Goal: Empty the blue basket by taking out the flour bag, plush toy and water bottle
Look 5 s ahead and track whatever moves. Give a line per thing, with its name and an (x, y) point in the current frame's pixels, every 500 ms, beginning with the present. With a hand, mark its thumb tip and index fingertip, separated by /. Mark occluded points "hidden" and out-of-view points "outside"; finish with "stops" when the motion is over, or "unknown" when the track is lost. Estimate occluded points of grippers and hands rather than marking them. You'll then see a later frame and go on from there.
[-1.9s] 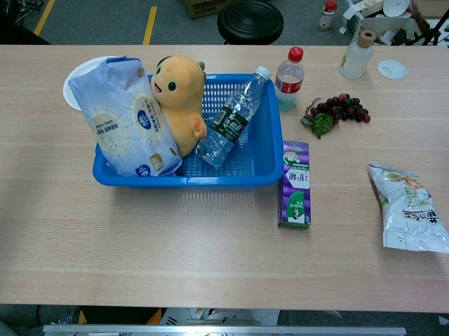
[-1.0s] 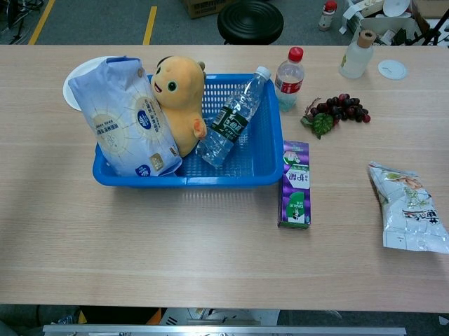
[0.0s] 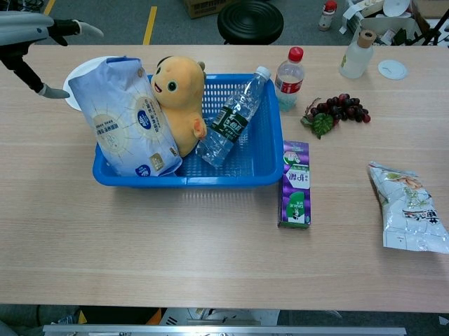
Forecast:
light blue flour bag: (126, 118) (126, 118) (129, 122) (111, 100) (87, 67) (60, 38) (27, 36) (26, 78) (51, 93) (70, 101) (90, 106)
yellow plush toy: (178, 105) (178, 105) (179, 106) (177, 108) (177, 107) (177, 107) (177, 108) (177, 108) (177, 108) (191, 111) (195, 112)
clear water bottle with green label: (232, 119) (232, 119) (232, 120) (232, 120) (232, 120) (232, 120) (232, 120) (232, 120) (232, 120) (247, 121) (250, 122)
blue plastic basket: (191, 132) (191, 132) (192, 133) (191, 134) (191, 134) (191, 134) (191, 134) (191, 134) (191, 134) (208, 137) (213, 138)
left robot hand: (69, 95)/(102, 35) (94, 104)/(130, 56) (109, 97)/(137, 68) (87, 68)/(110, 37) outside outside outside outside (41, 61)/(51, 31) (58, 67)/(69, 38) (67, 62)/(78, 3)

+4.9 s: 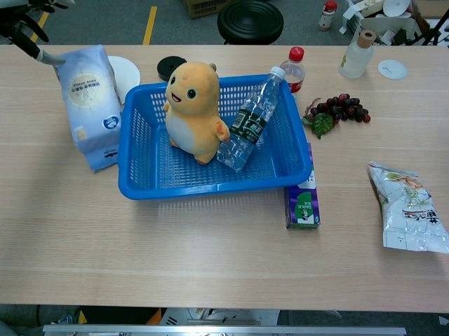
yellow plush toy: (195, 112) (195, 112) (195, 112) (195, 112) (195, 112) (195, 112) (198, 117) (249, 74) (317, 37) (398, 76) (411, 99)
clear water bottle with green label: (250, 122) (250, 122) (250, 122) (250, 122) (250, 122) (250, 122) (253, 122) (252, 123) (250, 123) (242, 133) (224, 147)
left robot hand: (65, 61)/(74, 3) (79, 66)/(95, 2) (64, 56)/(76, 0) outside outside outside outside outside outside outside outside
right robot hand: outside outside outside (365, 115)/(321, 42) (305, 109)/(254, 30) (236, 113)/(187, 46) (206, 107)/(183, 74) (265, 54)/(245, 40) (348, 11)/(327, 1) (429, 55)/(413, 14) (427, 71)/(421, 15)

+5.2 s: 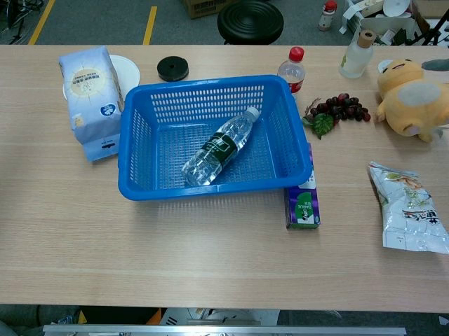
clear water bottle with green label: (220, 148) (224, 150) (224, 150) (224, 150) (224, 150) (227, 157) (220, 146) (229, 105) (319, 74) (377, 110) (361, 152)
right robot hand: (423, 66)/(428, 0) (328, 99)/(273, 28) (265, 137)/(209, 87) (249, 162)/(196, 123) (248, 170)/(195, 135) (240, 171)/(207, 150) (233, 159)/(204, 137) (243, 121)/(213, 90) (328, 94)/(304, 56) (388, 125)/(365, 97) (372, 164)/(349, 139)

